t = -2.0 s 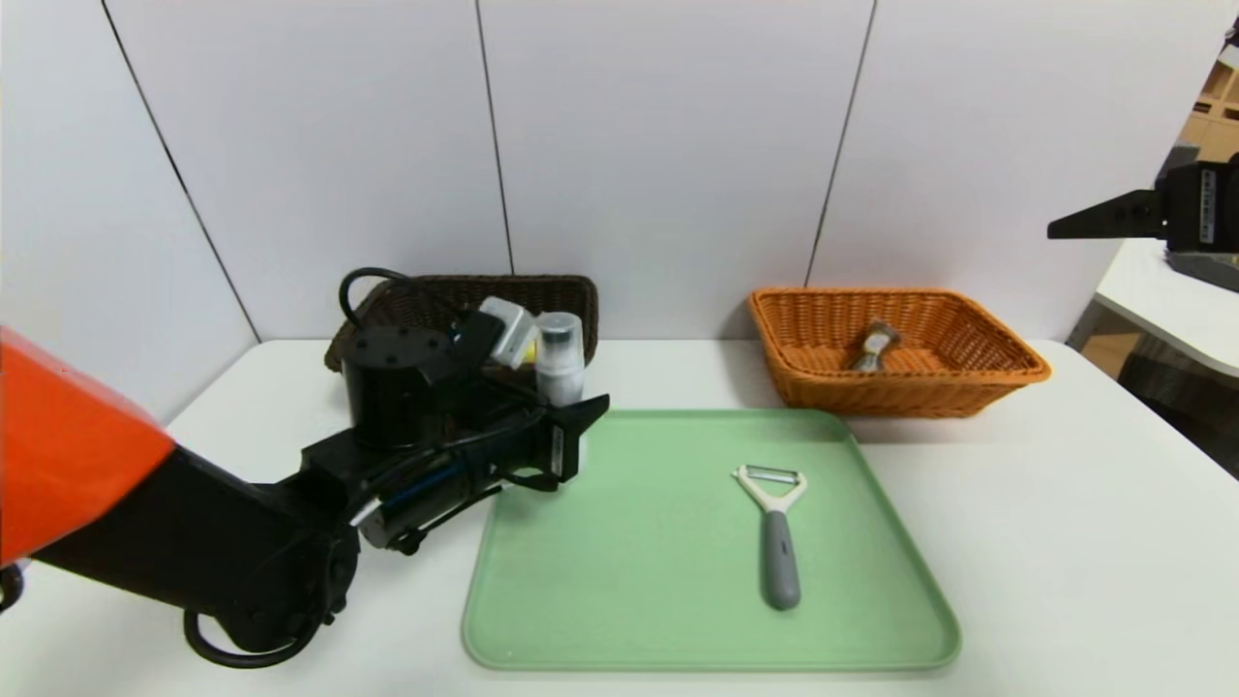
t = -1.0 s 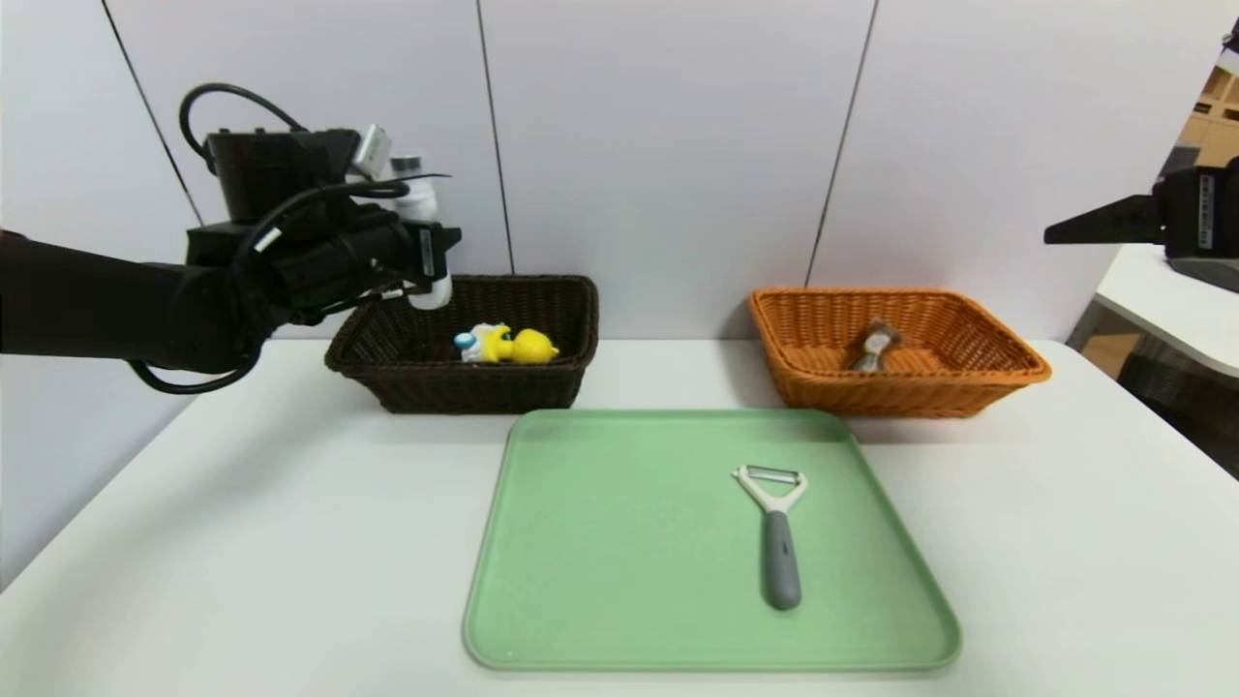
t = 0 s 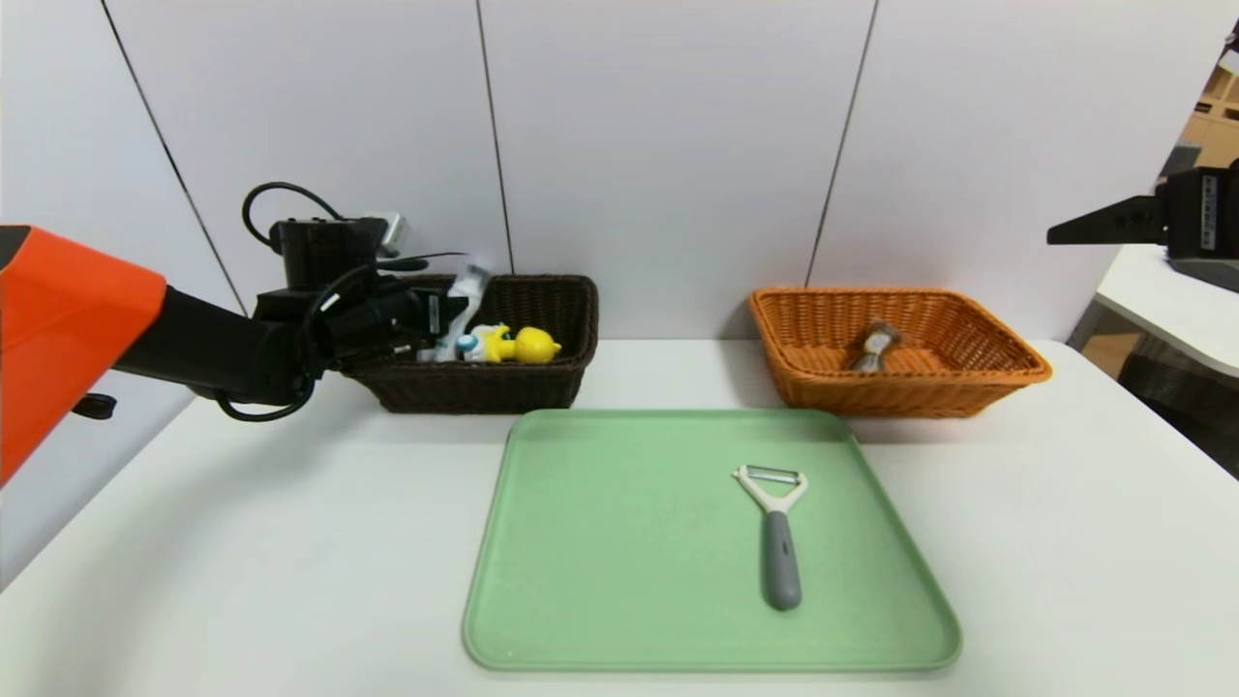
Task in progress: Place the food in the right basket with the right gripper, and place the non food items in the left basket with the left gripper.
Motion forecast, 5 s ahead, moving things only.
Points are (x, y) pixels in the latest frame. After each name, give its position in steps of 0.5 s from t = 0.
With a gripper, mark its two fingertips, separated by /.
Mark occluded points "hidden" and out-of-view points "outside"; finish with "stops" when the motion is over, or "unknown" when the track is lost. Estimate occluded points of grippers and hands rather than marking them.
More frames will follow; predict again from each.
robot's left gripper: (419, 295)/(467, 299) (370, 225)/(443, 231) (301, 312)/(405, 329) (160, 411)/(287, 426) (73, 452)/(213, 462) (86, 456)/(218, 470) (107, 459)/(234, 477) (116, 463)/(241, 480) (123, 455)/(248, 471) stops
robot's right gripper: (1057, 242)/(1160, 242) (1086, 176)/(1196, 176) (1058, 284)/(1166, 293) (888, 402)/(1016, 420) (764, 489)/(889, 504) (746, 519)/(863, 529) (733, 523)/(843, 532) (737, 528)/(845, 537) stops

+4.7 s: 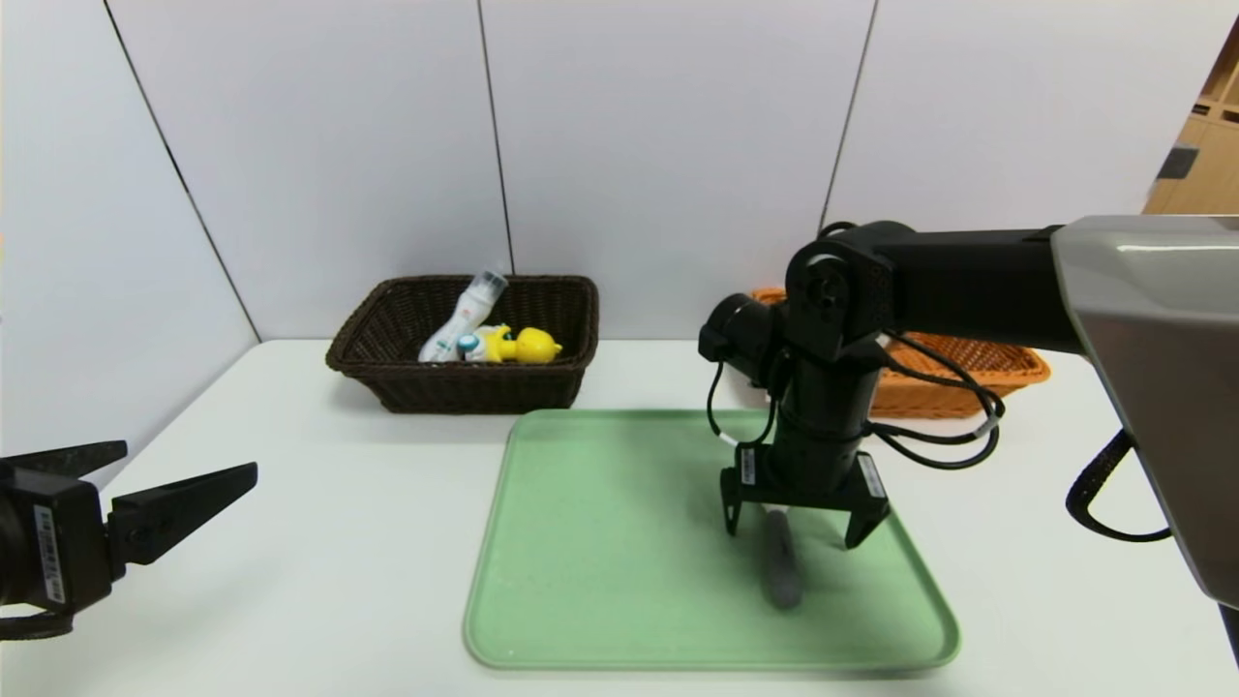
grey-handled peeler: (776, 532) (776, 532) (776, 532) (776, 532) (776, 532) (776, 532) (776, 532) (785, 533) (781, 522) (735, 442) (667, 343)
robot's left gripper: (126, 452)/(250, 467) (129, 451)/(253, 466) (133, 442)/(256, 456) (141, 443)/(263, 457) (147, 428)/(269, 440) (155, 422)/(276, 434) (156, 423)/(277, 435) (156, 424)/(276, 436) (155, 430)/(276, 441) (161, 438)/(281, 449) (171, 449)/(291, 463)
robot's right gripper: (742, 530)/(849, 538) (743, 530)/(850, 538) (742, 531)/(847, 539) (735, 528)/(840, 538) (738, 529)/(843, 539) (739, 529)/(844, 538) (758, 532)/(824, 537) (785, 534)/(799, 535) (777, 524)/(791, 525) (738, 466)/(753, 469) (634, 287)/(647, 292)

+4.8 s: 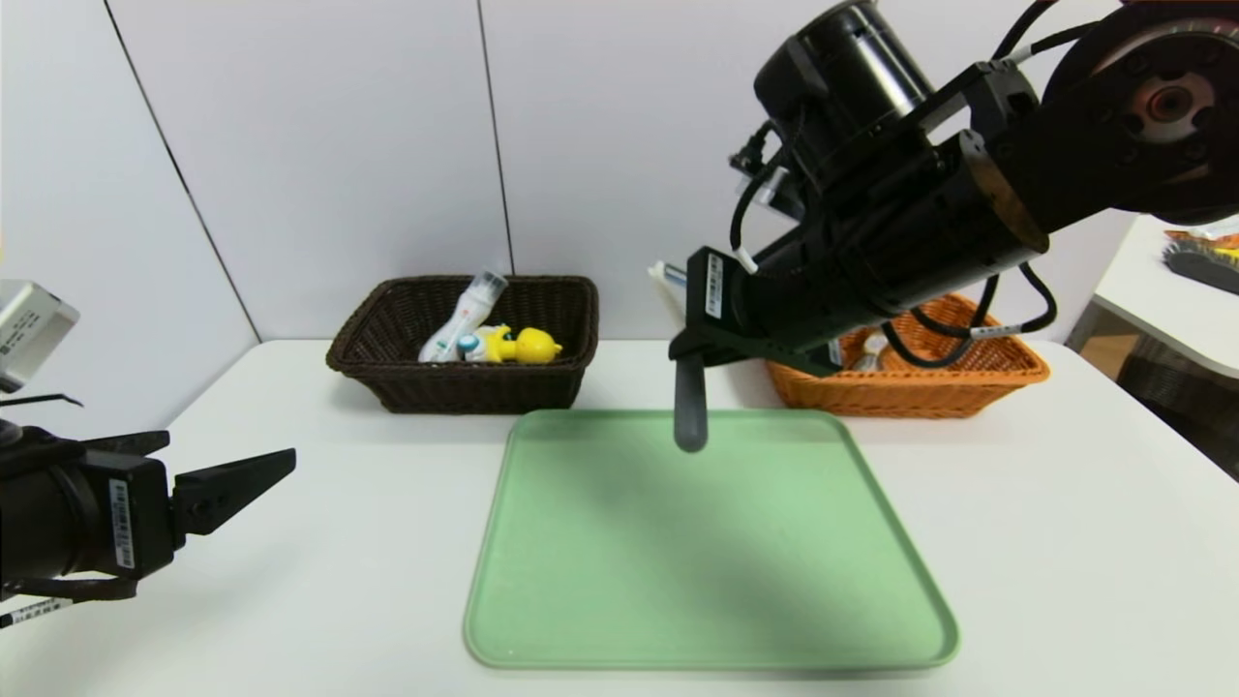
grey-handled peeler: (687, 356) (636, 323) (586, 289) (538, 260) (547, 306) (561, 335) stops
robot's left gripper: (170, 442)/(289, 455) (175, 447)/(295, 460) (183, 450)/(301, 463) (183, 457)/(301, 471) (184, 460)/(302, 474) (174, 409)/(295, 419) (138, 358)/(266, 382) (10, 366)/(160, 393) outside outside outside
robot's right gripper: (678, 352)/(692, 356) (589, 216)/(602, 221) (545, 211)/(556, 214) (533, 266)/(543, 267) (529, 295)/(564, 295) (529, 260)/(591, 260) (651, 186)/(739, 177) (1065, 362)/(1179, 341) outside outside outside

